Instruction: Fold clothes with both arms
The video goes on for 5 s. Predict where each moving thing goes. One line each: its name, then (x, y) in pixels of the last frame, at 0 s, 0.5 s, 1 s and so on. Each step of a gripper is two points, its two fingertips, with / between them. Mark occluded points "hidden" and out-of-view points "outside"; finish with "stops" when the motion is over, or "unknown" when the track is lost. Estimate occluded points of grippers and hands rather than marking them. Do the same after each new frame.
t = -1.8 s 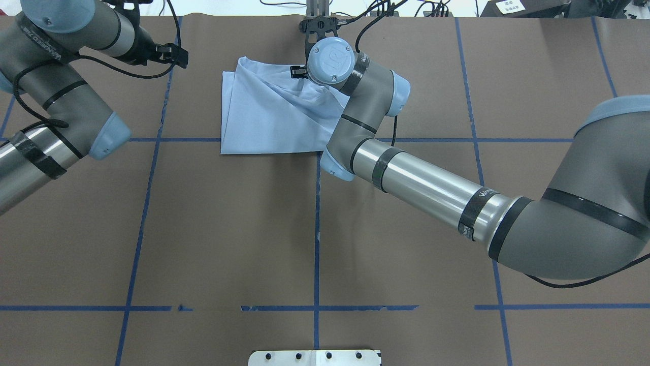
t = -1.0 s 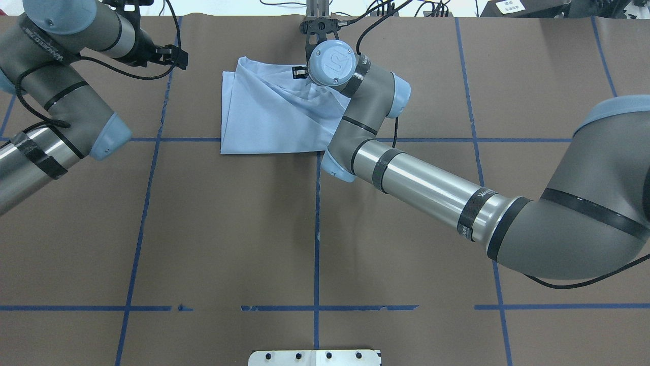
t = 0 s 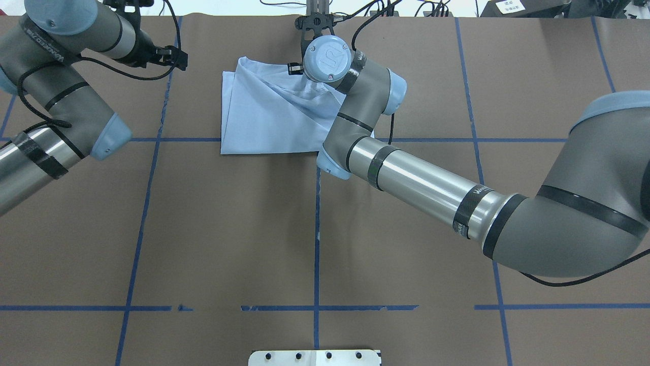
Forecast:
robot's right gripper: (309, 69)/(317, 69) (300, 68)/(324, 66) (314, 80)/(348, 76) (338, 105)/(372, 102) (347, 118)/(382, 116) (350, 127)/(384, 125) (347, 132)/(380, 131) (361, 136)/(365, 136) (362, 138)/(363, 138) (351, 142)/(377, 142) (352, 147)/(386, 148)

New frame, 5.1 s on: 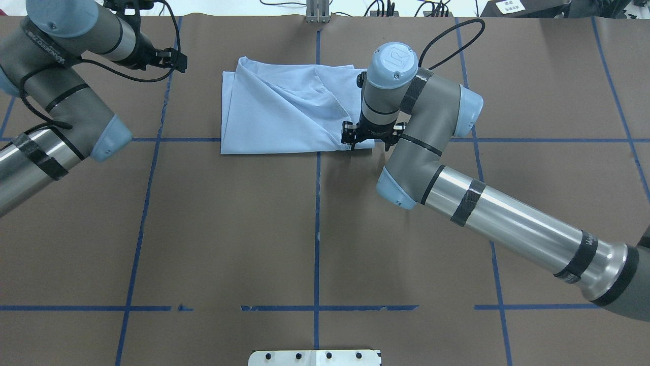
light blue shirt: (297, 108) (297, 108) (300, 110) (335, 132) (371, 155) (384, 163) (391, 167) stops
robot's left gripper: (147, 66)/(183, 68) (148, 66)/(183, 68) (148, 66)/(184, 69) (149, 65)/(185, 68) (151, 63)/(187, 65) (153, 60)/(189, 62) (155, 57)/(191, 60) (155, 55)/(191, 58) stops
robot's right gripper: (352, 147)/(385, 148) (359, 149)/(375, 149) (366, 149)/(366, 149) (383, 160)/(384, 160) (444, 197)/(445, 197) (464, 212)/(475, 212) (407, 175)/(444, 173) (395, 136)/(431, 133) (390, 129)/(420, 126) (397, 129)/(415, 128) (410, 126)/(416, 126)

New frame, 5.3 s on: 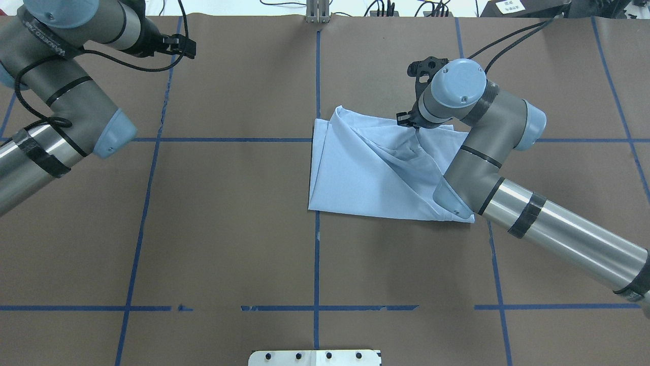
robot's left gripper: (155, 51)/(192, 54) (155, 52)/(191, 55) (155, 52)/(192, 55) (155, 51)/(192, 54) (156, 51)/(193, 53) (156, 50)/(193, 53) (156, 50)/(193, 53) (156, 50)/(193, 53) (119, 37)/(158, 42) (9, 44)/(50, 56) outside
robot's right gripper: (415, 124)/(415, 124) (404, 117)/(413, 116) (399, 125)/(418, 123) (402, 128)/(414, 128) (408, 128)/(408, 128) (416, 116)/(416, 116) (423, 104)/(423, 104) (417, 95)/(429, 94) (463, 75)/(498, 70) (581, 85)/(620, 74) outside

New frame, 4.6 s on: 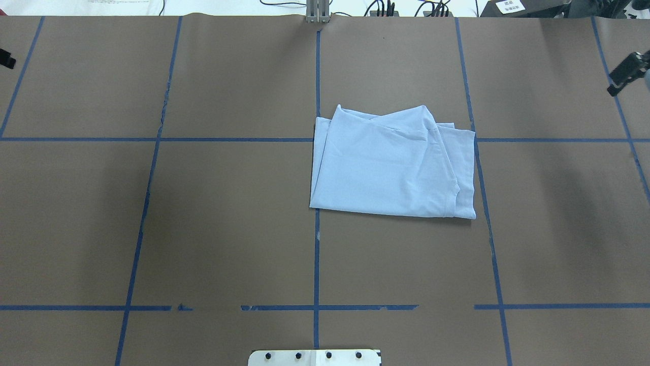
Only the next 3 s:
robot's left gripper: outside/(9, 65) outside outside outside outside stops
robot's right gripper: (614, 94)/outside outside outside outside outside outside outside

